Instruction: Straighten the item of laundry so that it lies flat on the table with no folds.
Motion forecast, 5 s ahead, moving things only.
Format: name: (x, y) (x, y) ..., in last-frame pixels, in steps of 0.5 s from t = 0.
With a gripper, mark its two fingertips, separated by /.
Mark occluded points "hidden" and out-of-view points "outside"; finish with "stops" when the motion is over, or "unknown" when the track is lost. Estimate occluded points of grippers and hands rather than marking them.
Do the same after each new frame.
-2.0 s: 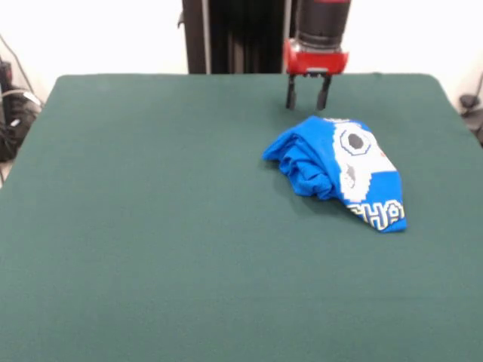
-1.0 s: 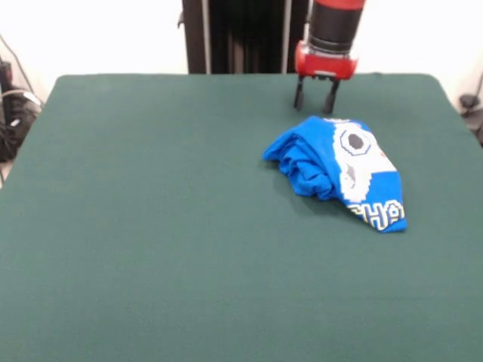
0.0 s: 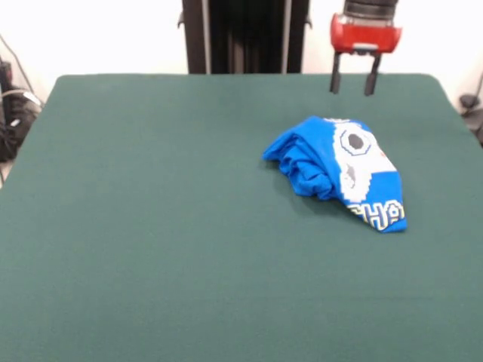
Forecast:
red robot gripper: (334, 93)/(368, 95) (331, 100)/(367, 103) (323, 117)/(358, 120) (316, 121)/(352, 125) (302, 100)/(339, 105) (287, 66)/(327, 74) (278, 64)/(321, 72) (245, 89)/(288, 99) (221, 121)/(260, 130) (248, 121)/(286, 129) (273, 92)/(312, 99)

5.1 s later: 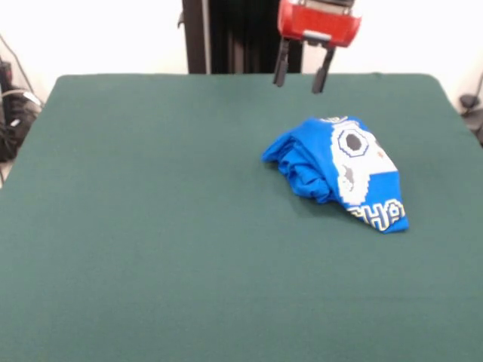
blue printed T-shirt: (342, 168) (342, 168) (342, 168) (342, 168) (342, 168) (342, 168) (344, 168) (353, 168) (360, 167) (362, 165) (358, 167)
red robot gripper: (278, 85)/(317, 93) (246, 97)/(286, 105) (220, 121)/(259, 131) (244, 126)/(282, 133) (277, 106)/(317, 112) (244, 127)/(282, 136) (247, 156)/(281, 161) (268, 155)/(303, 157) (283, 149)/(319, 149) (284, 134)/(322, 134) (288, 93)/(326, 96)

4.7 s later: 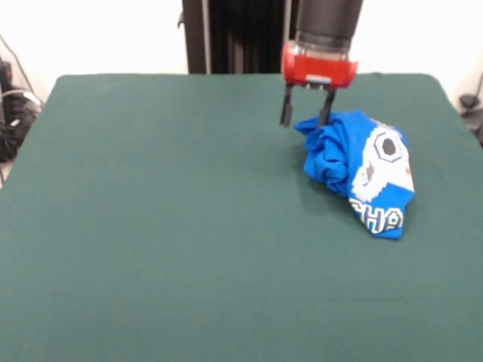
red robot gripper: (285, 125)/(322, 126) (291, 71)/(328, 75) (292, 49)/(331, 56) (285, 51)/(326, 59) (286, 76)/(326, 82) (306, 92)/(344, 96) (306, 104)/(342, 108) (296, 132)/(331, 136) (293, 150)/(328, 152) (305, 149)/(326, 150) (308, 148)/(325, 149)

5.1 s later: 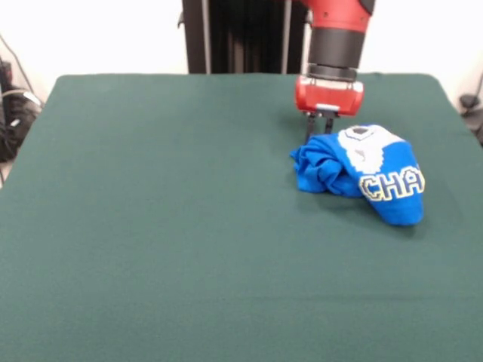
blue printed T-shirt: (362, 170) (335, 163) (260, 141) (210, 122) (203, 97) (195, 67) (184, 61) (188, 67) (189, 65) (161, 85) (196, 351)
red robot gripper: (308, 148)/(325, 149) (276, 142)/(294, 144) (212, 113)/(229, 115) (171, 82)/(188, 84) (173, 41)/(191, 44) (180, 10)/(199, 13) outside outside outside outside outside

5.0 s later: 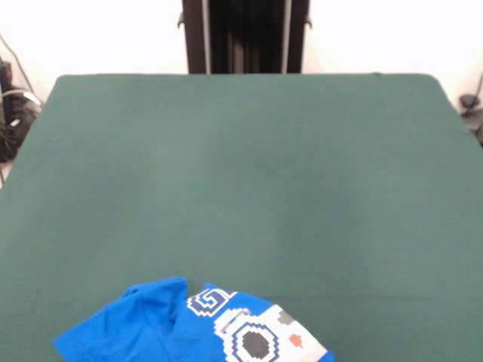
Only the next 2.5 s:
red robot gripper: outside outside outside outside (162, 96)/(200, 107) (219, 104)/(259, 111)

